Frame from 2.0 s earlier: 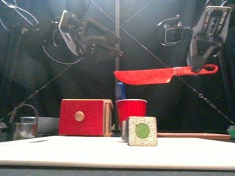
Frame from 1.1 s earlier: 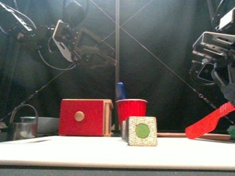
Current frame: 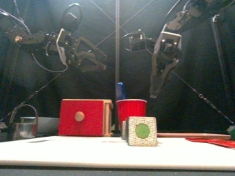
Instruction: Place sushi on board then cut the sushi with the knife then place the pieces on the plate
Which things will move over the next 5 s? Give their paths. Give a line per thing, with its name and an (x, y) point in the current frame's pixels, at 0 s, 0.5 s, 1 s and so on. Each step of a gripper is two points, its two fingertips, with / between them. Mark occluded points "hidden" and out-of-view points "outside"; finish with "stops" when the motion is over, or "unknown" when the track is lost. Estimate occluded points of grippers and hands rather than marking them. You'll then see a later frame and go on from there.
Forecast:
sushi piece with red dot: (130, 130) (130, 130) (130, 130) (137, 123) (169, 106) (172, 128) (166, 129) stops
left gripper: (106, 58)/(105, 68) (99, 66)/(99, 75) (89, 72)/(88, 80) (85, 74)/(84, 82) (87, 73)/(85, 81) (88, 72)/(87, 79) (88, 71)/(87, 78) (88, 69)/(88, 77) (89, 69)/(89, 77) (89, 71)/(87, 79) (89, 72)/(87, 80)
right gripper: (154, 93)/(153, 98) (133, 115)/(133, 118) (132, 126)/(132, 127) (138, 122)/(139, 121) (168, 104)/(171, 105) (169, 127)/(176, 127) (161, 126)/(172, 127) (157, 114)/(169, 117) (149, 104)/(153, 109) (134, 116)/(134, 119) (138, 126)/(137, 127)

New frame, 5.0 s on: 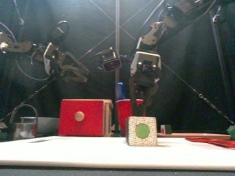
sushi piece with green dot: (136, 130) (137, 130) (151, 130) (166, 129) (177, 128) stops
sushi piece with red dot: (139, 131) (139, 131) (139, 131) (139, 131) (139, 131) (139, 131) (139, 131) (139, 131) (139, 131) (149, 129) (173, 124)
left gripper: (89, 72)/(87, 80) (87, 73)/(86, 82) (86, 75)/(85, 82) (85, 76)/(84, 83) (84, 77)/(83, 84) (83, 77)/(82, 84) (82, 76)/(82, 84) (83, 77)/(82, 84) stops
right gripper: (138, 126)/(137, 127) (140, 129)/(138, 128) (152, 128)/(154, 128) (164, 128)/(170, 128) (173, 128)/(183, 128) (174, 129)/(185, 129) (172, 124)/(185, 124) (161, 119)/(171, 121) (146, 117)/(149, 120) (147, 116)/(148, 119) (170, 117)/(174, 118)

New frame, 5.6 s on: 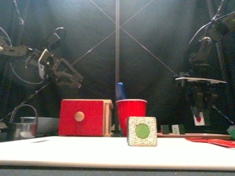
sushi piece with red dot: (202, 119) (198, 122) (195, 126) (192, 129) stops
sushi piece with green dot: (142, 131) (142, 131) (142, 131) (142, 131) (142, 131) (142, 131) (142, 131) (142, 131) (154, 117) (186, 117) (208, 122)
left gripper: (83, 79)/(80, 86) (82, 80)/(80, 87) (82, 80)/(79, 87) (81, 80)/(79, 87) (81, 80)/(79, 87) (82, 79)/(80, 87) (84, 78)/(80, 86) (82, 81)/(79, 88) (81, 82)/(77, 90) (81, 82)/(77, 90) (82, 81)/(79, 88)
right gripper: (197, 117)/(205, 118) (193, 121)/(202, 121) (188, 125)/(199, 125) (184, 129)/(196, 128) (181, 125)/(196, 125) (169, 95)/(178, 99) (151, 83)/(153, 95) (146, 112)/(145, 116) (155, 116)/(154, 116) (184, 118)/(188, 118) (204, 121)/(212, 121)

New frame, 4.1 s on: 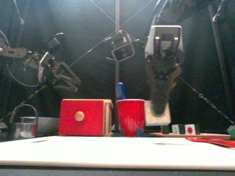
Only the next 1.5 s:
sushi piece with green dot: (158, 113) (193, 118) (209, 123) (209, 129)
left gripper: (80, 83)/(77, 90) (81, 82)/(78, 90) (82, 80)/(79, 87) (84, 76)/(82, 84)
right gripper: (158, 115)/(157, 114) (191, 119)/(196, 119) (203, 121)/(212, 121) (198, 122)/(212, 122)

